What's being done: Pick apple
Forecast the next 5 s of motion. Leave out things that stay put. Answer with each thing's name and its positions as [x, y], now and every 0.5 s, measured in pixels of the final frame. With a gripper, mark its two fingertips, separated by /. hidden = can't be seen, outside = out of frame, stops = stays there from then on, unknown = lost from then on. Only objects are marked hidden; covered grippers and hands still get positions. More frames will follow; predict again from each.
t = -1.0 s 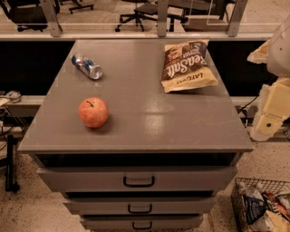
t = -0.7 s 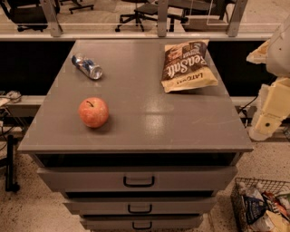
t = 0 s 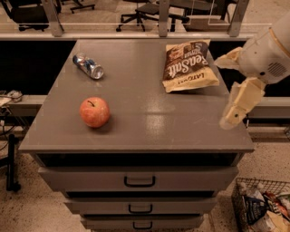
red apple: [94, 112] [94, 112] [94, 112] [94, 112] [94, 112] [94, 112] [94, 112] [94, 112] [94, 112] [94, 110] [100, 101]
robot gripper: [216, 63]/[224, 126] [190, 65]/[202, 122] [189, 66]/[201, 122] [166, 67]/[177, 121] [140, 66]/[149, 118] [123, 68]/[127, 121] [112, 74]/[114, 126] [104, 81]/[104, 130] [98, 89]/[96, 131] [91, 97]/[91, 123] [98, 89]/[97, 115]

